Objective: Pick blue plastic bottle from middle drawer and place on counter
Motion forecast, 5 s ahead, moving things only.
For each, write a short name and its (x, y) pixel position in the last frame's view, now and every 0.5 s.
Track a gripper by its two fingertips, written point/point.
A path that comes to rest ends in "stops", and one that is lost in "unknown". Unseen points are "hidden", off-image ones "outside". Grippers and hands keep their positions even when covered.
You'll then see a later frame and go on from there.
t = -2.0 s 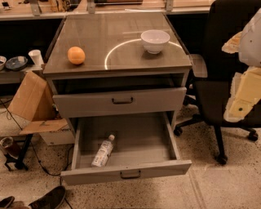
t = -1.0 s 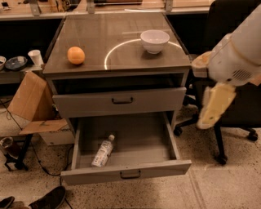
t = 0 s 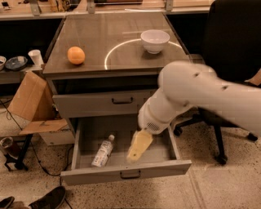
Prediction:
robot gripper with yellow fingers: (130, 160)/(141, 117) (118, 163)/(129, 122) (114, 165)/(125, 124) (113, 164)/(125, 123) (102, 158)/(115, 121) (95, 155)/(105, 118) (93, 156)/(97, 119) (97, 156)/(98, 119) (101, 156)/(99, 120) (109, 155)/(101, 123) (116, 153)/(102, 125)

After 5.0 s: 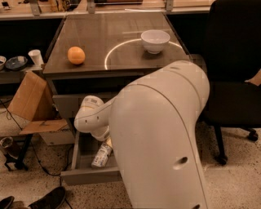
robot gripper with yellow fingers: (116, 153)/(102, 125) (118, 152)/(102, 126) (122, 150)/(100, 127) (124, 149)/(98, 129) (126, 149)/(96, 130) (126, 148)/(94, 130) (126, 149)/(95, 130) (121, 146)/(101, 135) (115, 144)/(106, 138) stops

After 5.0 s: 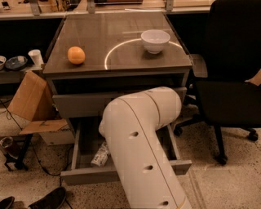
clear plastic bottle with label: (104, 152) (105, 152) (108, 151) (111, 151) (115, 151) (119, 144) (125, 136) (132, 127) (136, 118) (140, 108) (138, 109)
robot gripper with yellow fingers: (115, 145)/(107, 139) (116, 143)/(107, 138) (119, 143)/(110, 138) (123, 143)/(115, 138) (127, 144)/(119, 138) (132, 136)/(123, 130) (138, 127)/(128, 122) (145, 117)/(135, 112) (149, 106)/(139, 101) (153, 95)/(143, 90) (153, 95)/(142, 89)

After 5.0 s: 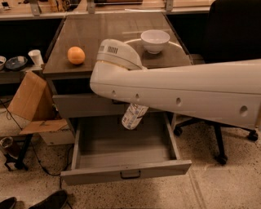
clear plastic bottle with label: (138, 109) (134, 95) (133, 71) (131, 53) (130, 35) (129, 23) (128, 24) (128, 26) (128, 27) (128, 29) (127, 32)
robot gripper with yellow fingers: (153, 95)/(142, 89) (150, 80)/(140, 74) (150, 56)/(139, 49) (148, 37)/(137, 31) (146, 19)/(135, 13) (144, 7)/(133, 2) (141, 9)/(130, 4) (141, 9)/(130, 5) (140, 10)/(129, 6) (139, 13)/(128, 9) (137, 16)/(126, 12)

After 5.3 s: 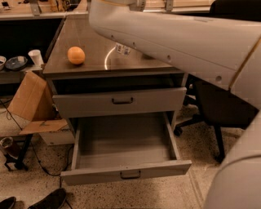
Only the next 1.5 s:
clear plastic bottle with label: (127, 34) (127, 37) (127, 42) (126, 45)
robot gripper with yellow fingers: (136, 18)/(125, 15) (136, 20)/(125, 18) (141, 21)/(118, 19) (146, 21)/(111, 20)

